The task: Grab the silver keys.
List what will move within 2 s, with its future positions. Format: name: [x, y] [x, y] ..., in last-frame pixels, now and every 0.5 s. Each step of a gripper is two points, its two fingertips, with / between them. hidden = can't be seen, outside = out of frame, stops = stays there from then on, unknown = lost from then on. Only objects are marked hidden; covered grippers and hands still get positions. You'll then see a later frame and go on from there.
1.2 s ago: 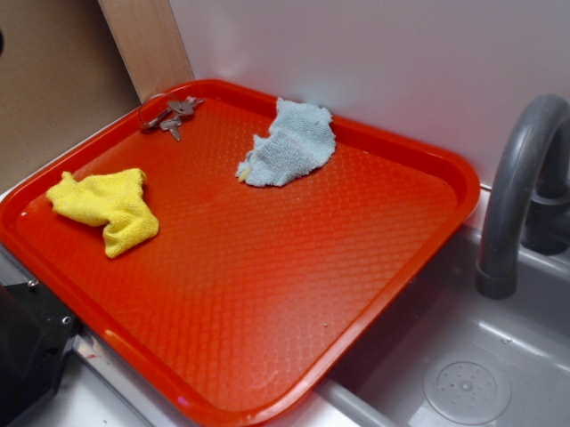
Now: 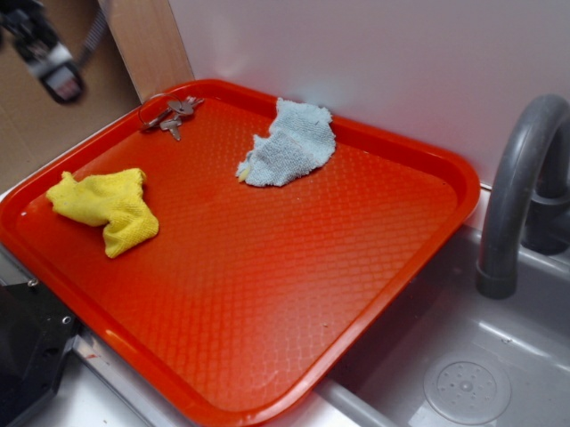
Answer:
robot's right gripper: [68, 57]/[91, 89] [137, 91]/[155, 129] [139, 77]/[160, 109] [145, 96]/[166, 126] [153, 106]/[163, 120]

